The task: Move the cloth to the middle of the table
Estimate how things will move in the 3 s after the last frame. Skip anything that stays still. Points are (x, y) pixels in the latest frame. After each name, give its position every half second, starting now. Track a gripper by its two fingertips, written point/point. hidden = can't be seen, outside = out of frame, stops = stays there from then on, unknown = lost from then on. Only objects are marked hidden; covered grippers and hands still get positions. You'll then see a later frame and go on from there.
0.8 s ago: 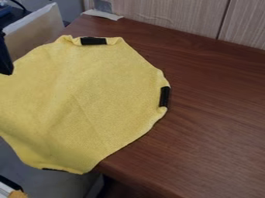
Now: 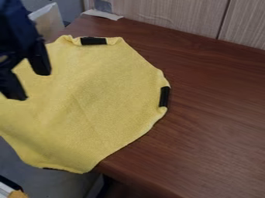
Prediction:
yellow cloth: (76, 101) (76, 101) (77, 100) (88, 99) (104, 102) (121, 106) (137, 110)
black robot gripper: (44, 75)/(20, 99) (60, 92)/(44, 115) (67, 92)/(53, 114) (91, 86)/(78, 108) (109, 85)/(97, 107) (123, 85)/(110, 107) (136, 85)/(123, 107)

